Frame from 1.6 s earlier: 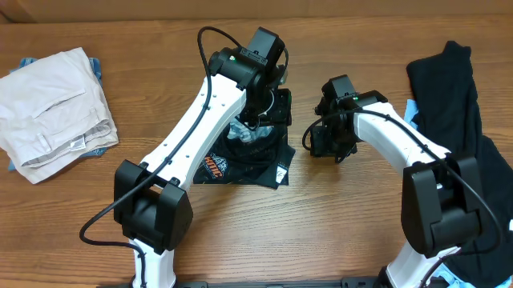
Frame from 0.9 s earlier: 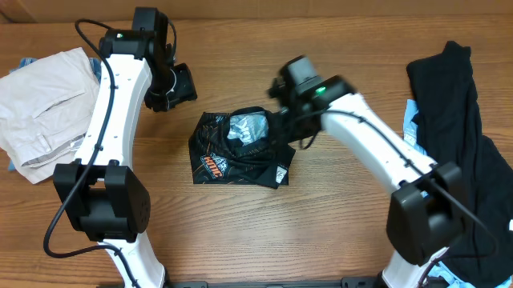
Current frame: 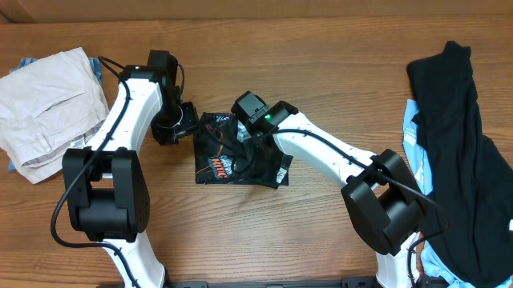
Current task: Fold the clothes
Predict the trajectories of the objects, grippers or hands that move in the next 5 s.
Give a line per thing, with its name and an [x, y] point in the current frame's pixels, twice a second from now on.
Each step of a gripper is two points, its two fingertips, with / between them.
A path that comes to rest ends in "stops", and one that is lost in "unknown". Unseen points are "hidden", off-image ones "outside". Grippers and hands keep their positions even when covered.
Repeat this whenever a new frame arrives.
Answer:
robot's left gripper: [179, 141]/[198, 134] [186, 143]/[205, 136] [191, 143]/[211, 136] stops
robot's right gripper: [265, 159]/[265, 159] [278, 175]/[284, 174] [255, 151]/[267, 148] [240, 151]/[249, 148] [252, 131]/[261, 129] [240, 136]/[249, 134] [240, 139]/[249, 137] [236, 136]/[244, 134] [242, 131]/[247, 130] [245, 136]/[246, 136] [272, 126]/[272, 126]

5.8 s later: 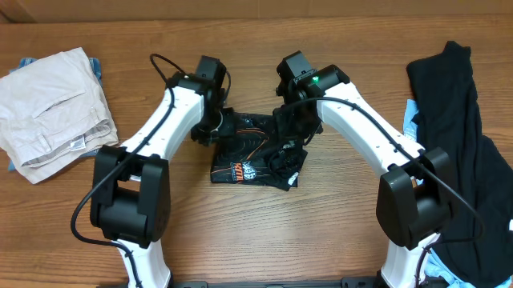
black printed jersey: [258, 151] [266, 153] [269, 154] [269, 154] [268, 154] [268, 158] [268, 161] [267, 166] [265, 166] stops
robot's left gripper: [219, 140]/[232, 138] [229, 149]/[239, 148] [231, 153]/[239, 152] [231, 154]/[239, 153] [231, 154]/[239, 153] [233, 156]/[242, 156] [229, 172]/[232, 172] [227, 160]/[241, 159] [230, 130]/[248, 129] [236, 144]/[251, 143] [236, 145]/[252, 143]
robot's right gripper: [286, 137]/[286, 137] [298, 154]/[299, 154] [315, 147]/[319, 147] [294, 156]/[303, 154] [276, 170]/[288, 165] [302, 168]/[303, 168] [313, 165]/[317, 165] [303, 147]/[309, 145] [299, 160]/[310, 158] [298, 174]/[312, 167] [299, 174]/[308, 169]

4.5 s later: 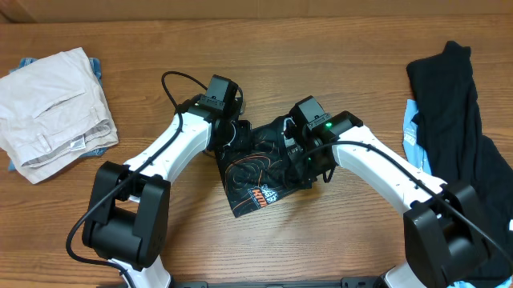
black printed jersey: [263, 166] [263, 166] [264, 166] [264, 166] [264, 166] [262, 167] [255, 176] [253, 178] [253, 178] [253, 178] [250, 173]
robot's left gripper: [236, 144]/[251, 143] [236, 145]/[252, 143] [236, 145]/[252, 143] [236, 145]/[252, 143] [242, 117]/[259, 118] [223, 157]/[238, 155] [227, 182]/[237, 179] [212, 136]/[234, 131] [221, 132]/[247, 132] [239, 140]/[259, 144] [256, 149]/[256, 149]
robot's right gripper: [298, 174]/[312, 167] [299, 174]/[308, 169] [323, 165]/[323, 164] [321, 165]/[328, 163] [303, 169]/[314, 167] [301, 190]/[314, 188] [296, 166]/[312, 161] stops

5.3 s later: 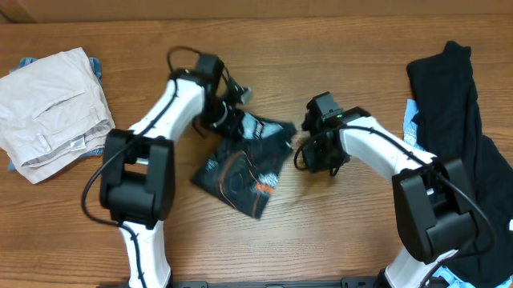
black printed jersey: [246, 164] [182, 128] [99, 98] [76, 98] [59, 108] [54, 111] stops
robot's left gripper: [237, 129]/[238, 130] [171, 86]/[172, 87] [83, 69]/[85, 69] [51, 70]/[52, 70] [0, 99]/[15, 91] outside/[18, 106] outside/[36, 39] [123, 82]/[166, 75] [114, 108]/[157, 102] [106, 172]/[158, 169] [110, 194]/[160, 190]
robot's right gripper: [310, 167]/[322, 164] [328, 143]/[341, 141] [332, 146]/[345, 144] [332, 147]/[346, 145] [333, 150]/[347, 148] [334, 152]/[348, 151] [316, 144]/[352, 140] [316, 95]/[354, 91] [338, 89]/[383, 89] [361, 144]/[407, 143] [361, 183]/[405, 183]

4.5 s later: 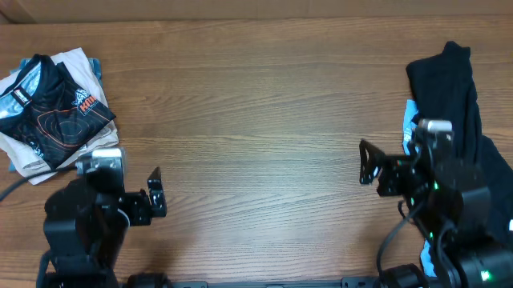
robot's left gripper: [106, 172]/[158, 169] [110, 194]/[160, 190] [110, 194]/[160, 191] [110, 195]/[161, 191] [110, 195]/[161, 191] [110, 195]/[161, 191] [110, 195]/[161, 191] [114, 195]/[164, 193] [127, 205]/[172, 203] [127, 184]/[172, 182] [131, 165]/[176, 166]
robot's right gripper: [361, 144]/[407, 143] [361, 183]/[405, 183] [361, 184]/[406, 184] [374, 181]/[419, 181] [369, 161]/[416, 155] [363, 164]/[408, 158] stops

